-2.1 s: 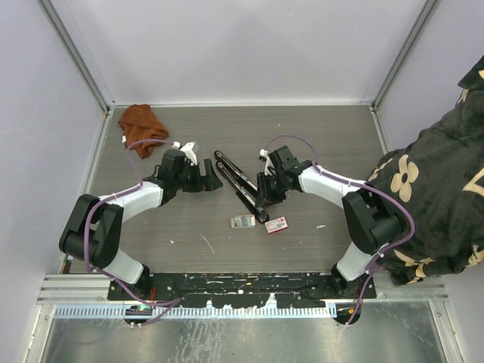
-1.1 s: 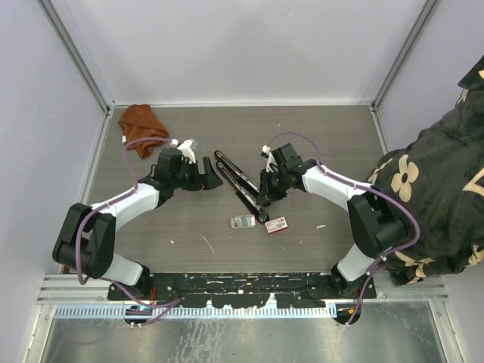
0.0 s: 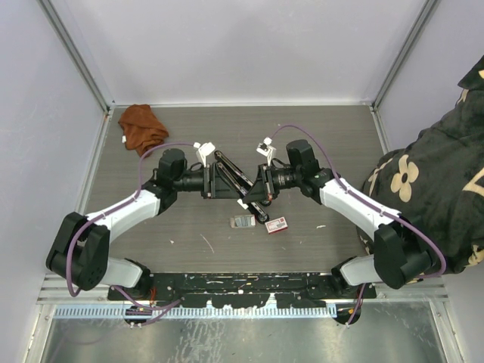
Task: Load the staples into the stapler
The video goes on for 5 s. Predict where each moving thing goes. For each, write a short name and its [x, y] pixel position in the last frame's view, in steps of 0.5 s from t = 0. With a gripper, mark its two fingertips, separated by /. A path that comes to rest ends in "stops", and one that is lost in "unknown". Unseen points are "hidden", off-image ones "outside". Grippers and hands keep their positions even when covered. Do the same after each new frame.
silver staple strip: [243, 204] [242, 204] [242, 204] [241, 205] [238, 199] [237, 196] [237, 194] [238, 194] [240, 194] hidden hidden
robot's left gripper: [235, 196]/[239, 195] [239, 197]/[240, 197] [240, 198]/[240, 198] [240, 198]/[240, 197] [236, 193]/[236, 193] [233, 189]/[233, 188] [233, 188]/[234, 188] [233, 188]/[234, 188] [231, 192]/[235, 185] [210, 184]/[224, 178] [184, 186]/[205, 185]
robot's right gripper: [243, 200]/[244, 200] [243, 201]/[243, 200] [242, 200]/[243, 200] [241, 199]/[245, 197] [245, 196]/[255, 189] [234, 202]/[246, 193] [237, 199]/[243, 195] [238, 198]/[241, 195] [243, 200]/[246, 197] [259, 210]/[263, 208] [268, 217]/[271, 215]

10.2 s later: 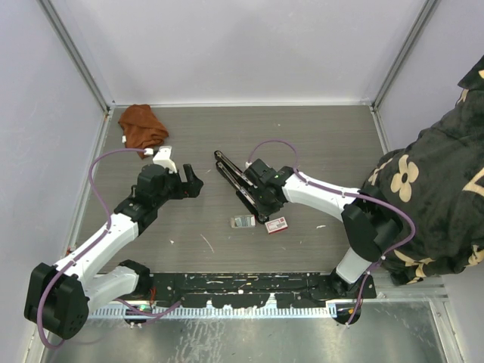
robot's left gripper: [180, 182]/[202, 182] [179, 182]/[202, 181] [179, 182]/[202, 181] [179, 182]/[202, 182] [203, 189]/[222, 191] [242, 205]/[254, 206] [256, 193]/[263, 195] [253, 199]/[260, 200] [256, 201]/[263, 203] [258, 206]/[265, 207] [261, 209]/[267, 210]
robot's right gripper: [262, 216]/[266, 215] [261, 215]/[266, 214] [261, 215]/[267, 213] [258, 210]/[265, 208] [256, 206]/[264, 204] [274, 203]/[284, 202] [275, 206]/[285, 206] [269, 212]/[279, 212] stops

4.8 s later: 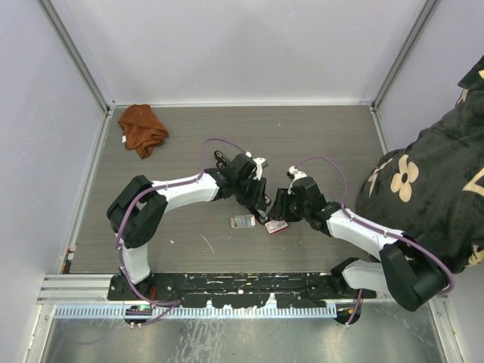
robot's left gripper: [260, 208]/[266, 209] [262, 209]/[267, 210] [267, 208]/[272, 209] [267, 213]/[273, 213] [261, 203]/[272, 211] [264, 209]/[274, 224] [264, 209]/[271, 219] [269, 213]/[273, 217] [265, 207]/[269, 210] [267, 211]/[271, 213] [254, 215]/[259, 217]
robot's right gripper: [269, 214]/[279, 214] [269, 215]/[279, 215] [270, 215]/[279, 216] [270, 215]/[280, 215] [273, 212]/[283, 212] [281, 208]/[292, 210] [282, 209]/[294, 210] [283, 209]/[295, 210] [283, 208]/[295, 210] [284, 212]/[296, 214] [284, 213]/[296, 214]

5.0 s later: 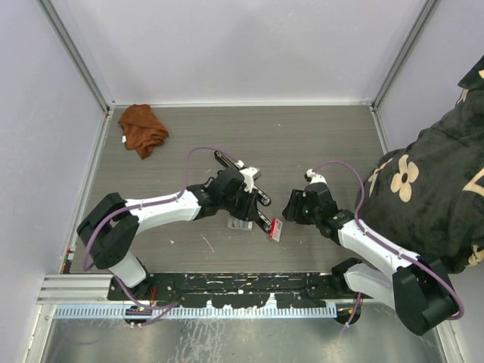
robot's left gripper: [253, 214]/[258, 217] [241, 216]/[247, 217] [231, 223]/[242, 225] [222, 215]/[237, 217] [209, 214]/[224, 212] [207, 211]/[221, 209] stops
robot's right gripper: [284, 213]/[296, 214] [283, 212]/[295, 213] [281, 212]/[293, 213] [272, 208]/[281, 208] [240, 216]/[248, 214] [231, 221]/[237, 219] [234, 222]/[239, 221] [234, 223]/[239, 222] [233, 223]/[238, 221] [235, 221]/[238, 221] [237, 217]/[239, 217]

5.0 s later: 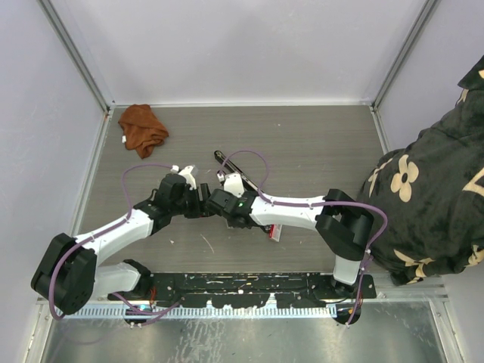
robot's left gripper: [206, 210]/[220, 209] [207, 210]/[220, 209] [207, 210]/[220, 209] [208, 211]/[221, 210] [208, 211]/[221, 210] [208, 211]/[221, 210] [209, 200]/[223, 200] [224, 205]/[238, 208] [228, 207]/[237, 208] [235, 206]/[238, 206] [237, 207]/[240, 208]
robot's right gripper: [238, 218]/[240, 217] [236, 219]/[240, 218] [238, 221]/[241, 220] [240, 216]/[246, 215] [236, 215]/[243, 215] [238, 218]/[240, 218] [241, 203]/[243, 203] [234, 200]/[236, 200] [234, 200]/[236, 201] [234, 201]/[236, 201] [234, 193]/[245, 195]

